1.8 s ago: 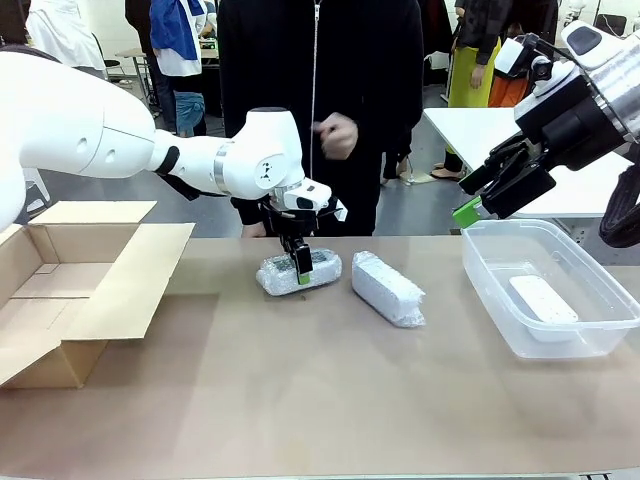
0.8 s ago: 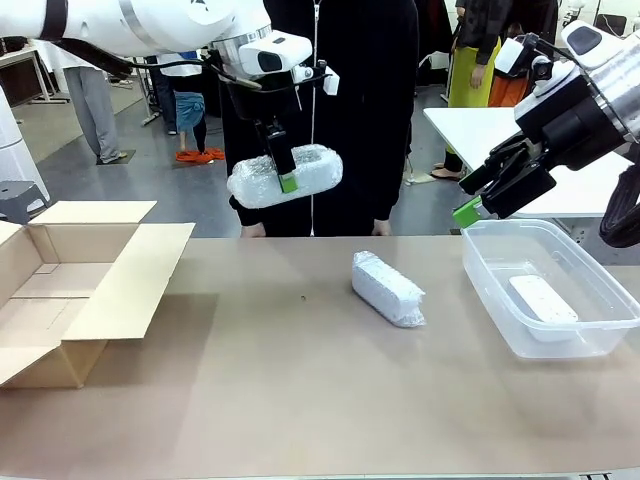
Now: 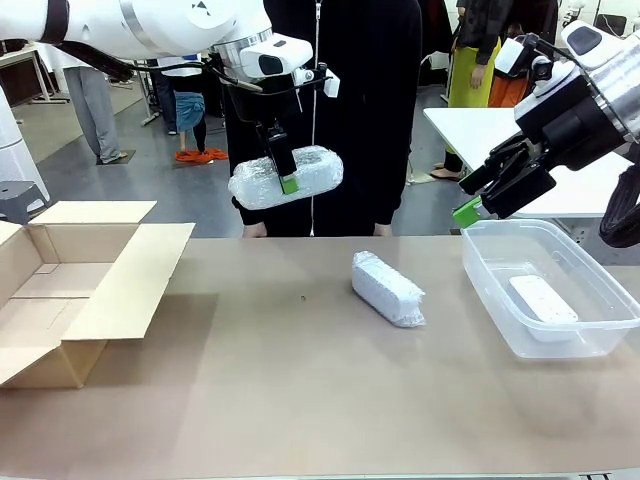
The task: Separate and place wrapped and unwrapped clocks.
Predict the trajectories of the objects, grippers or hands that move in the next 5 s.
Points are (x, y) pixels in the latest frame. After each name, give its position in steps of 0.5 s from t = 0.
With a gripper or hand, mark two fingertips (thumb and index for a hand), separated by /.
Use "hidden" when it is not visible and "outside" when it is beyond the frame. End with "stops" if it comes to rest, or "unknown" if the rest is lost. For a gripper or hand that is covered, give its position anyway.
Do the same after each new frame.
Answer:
rounded bubble-wrapped clock: (286, 177) (286, 178) (269, 170) (232, 171) (111, 211) (82, 235) (77, 256) (71, 276) (72, 297) stops
robot's left gripper: (293, 191)/(283, 174) (293, 192)/(283, 175) (293, 192)/(283, 175) (246, 165)/(224, 155) (135, 206)/(99, 203) (70, 241)/(32, 238) (71, 271)/(39, 269) (92, 283)/(58, 282) (87, 280)/(50, 280) (82, 262)/(45, 262) (47, 209)/(1, 211)

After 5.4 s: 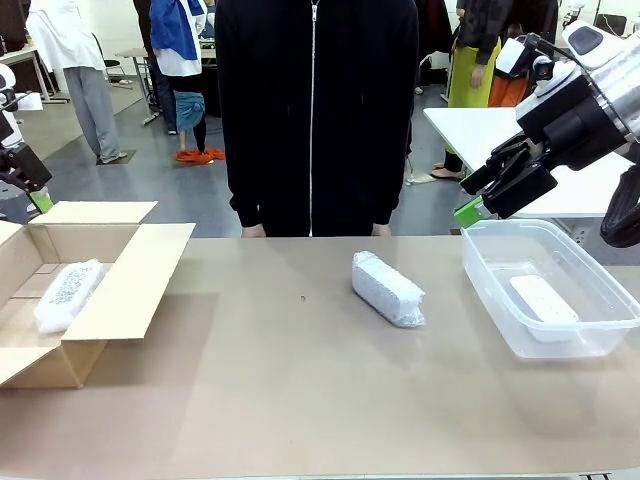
hand on the right: (371, 253)/(378, 267) (371, 253)/(378, 267) (371, 253)/(378, 267) (371, 253)/(378, 267) (371, 253)/(378, 267) (371, 253)/(378, 267) (371, 253)/(378, 267) (378, 200)/(392, 207) (355, 182)/(383, 204) (343, 181)/(376, 211) (339, 182)/(372, 212)
robot's left gripper: (45, 210)/outside (44, 209)/outside (44, 209)/outside (49, 206)/(1, 208) (157, 186)/(136, 181) (165, 223)/(168, 199) (159, 221)/(166, 195) stops

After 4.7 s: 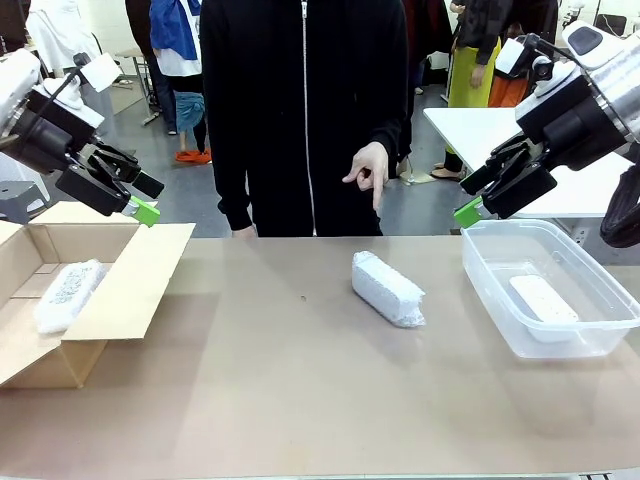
robot's left gripper: (156, 219)/(162, 193) (156, 219)/(162, 193) (156, 219)/(162, 193) (156, 219)/(162, 193) (169, 220)/(175, 195) (235, 216)/(248, 196) (324, 251)/(342, 232) (337, 255)/(354, 233) (334, 257)/(351, 235) (347, 275)/(365, 249) (363, 273)/(380, 246)

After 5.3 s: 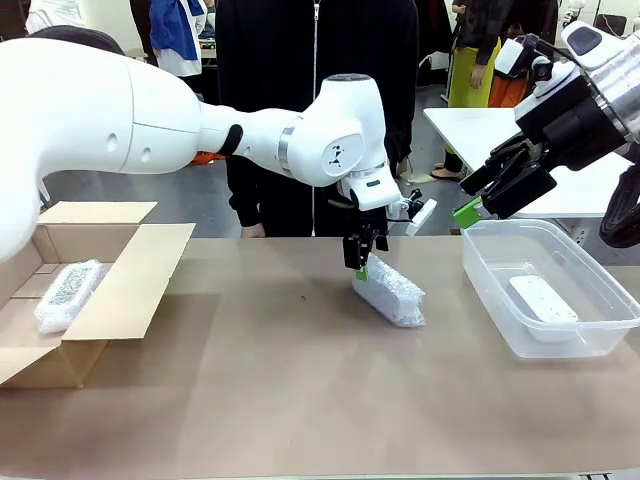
rectangular bubble-wrapped clock: (387, 289) (387, 289) (387, 289) (387, 289) (388, 288) (380, 260) (344, 206) (330, 195) (315, 184) (303, 175) (295, 172)
hand on the right: (350, 172)/(372, 192) (352, 164)/(371, 181) (352, 162)/(370, 178) (352, 160)/(370, 176) (354, 152)/(370, 167) (360, 154)/(373, 168) (359, 220)/(372, 234) (364, 232)/(374, 246) (368, 243)/(377, 257) (372, 252)/(379, 266) (371, 252)/(378, 266)
robot's left gripper: (365, 278)/(384, 251) (368, 288)/(389, 263) (368, 297)/(391, 272) (367, 299)/(387, 280) (375, 292)/(381, 285) (366, 263)/(378, 249) (321, 211)/(330, 195) (288, 183)/(293, 168) stops

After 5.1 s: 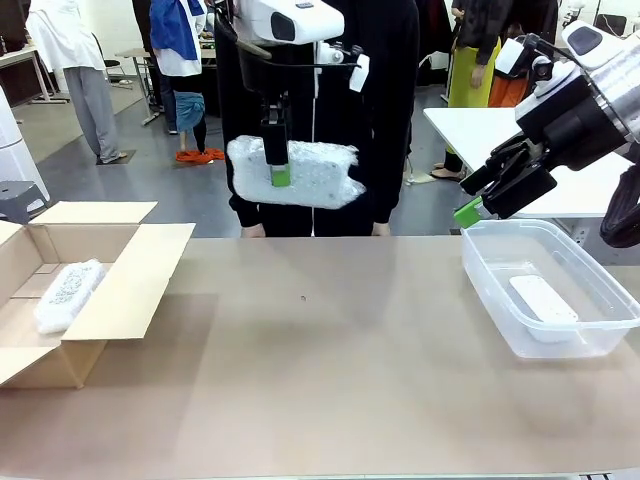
rectangular bubble-wrapped clock: (294, 172) (130, 146) (18, 250) (30, 280) (40, 291) (46, 304) (55, 307) stops
robot's left gripper: (284, 183)/(285, 167) (138, 156)/(121, 148) (37, 251)/(3, 256) (49, 275)/(16, 282) (61, 277)/(27, 281) (71, 262)/(17, 267) (69, 255)/(15, 259) (39, 207)/outside (11, 166)/outside stops

